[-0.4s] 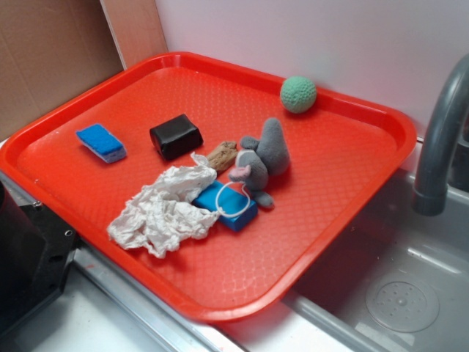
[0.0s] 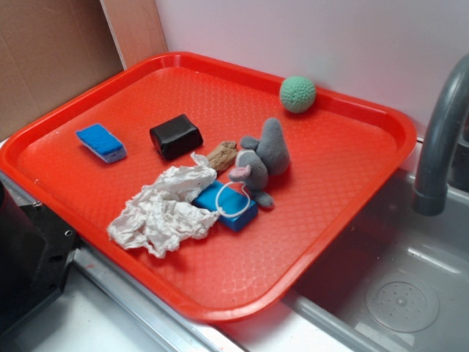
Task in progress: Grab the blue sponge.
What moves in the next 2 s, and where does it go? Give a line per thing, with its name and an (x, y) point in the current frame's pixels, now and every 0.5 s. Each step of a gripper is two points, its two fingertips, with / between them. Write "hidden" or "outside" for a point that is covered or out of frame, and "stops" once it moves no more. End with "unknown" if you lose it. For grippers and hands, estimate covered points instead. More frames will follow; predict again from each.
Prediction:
robot's right gripper: outside/(36, 11) (94, 63)/(146, 59) (73, 110)/(123, 88) (76, 151)/(121, 124) (100, 161)/(132, 144)

